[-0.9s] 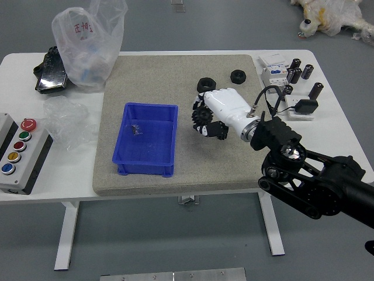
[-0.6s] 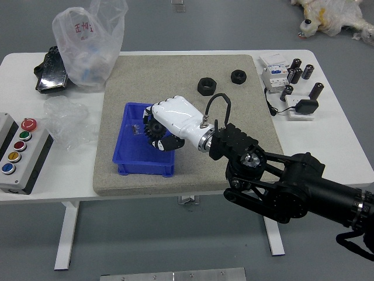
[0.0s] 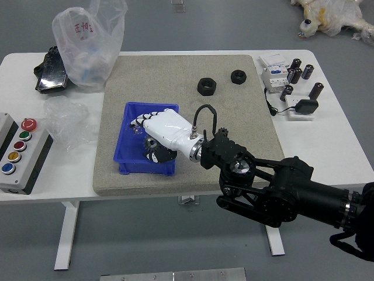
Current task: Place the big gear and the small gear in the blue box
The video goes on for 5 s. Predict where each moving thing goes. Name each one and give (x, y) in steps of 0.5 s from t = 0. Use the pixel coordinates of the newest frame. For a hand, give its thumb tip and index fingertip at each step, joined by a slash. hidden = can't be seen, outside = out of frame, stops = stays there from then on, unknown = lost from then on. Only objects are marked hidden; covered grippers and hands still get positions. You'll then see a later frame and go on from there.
big black gear: (151, 143) (162, 132) stops
small black gear: (222, 134) (222, 134) (222, 134) (222, 134) (216, 128) (160, 131) (152, 143) (149, 148) stops
white and black robot hand: (144, 155)/(130, 125) (173, 116)/(172, 78) (210, 135)/(213, 108) (217, 142)/(217, 125) (214, 135)/(212, 122) (160, 137)/(152, 120) (152, 143)/(143, 118) (187, 122)/(185, 98) (246, 104)/(246, 87) (277, 92)/(277, 78) (298, 80)/(295, 66)

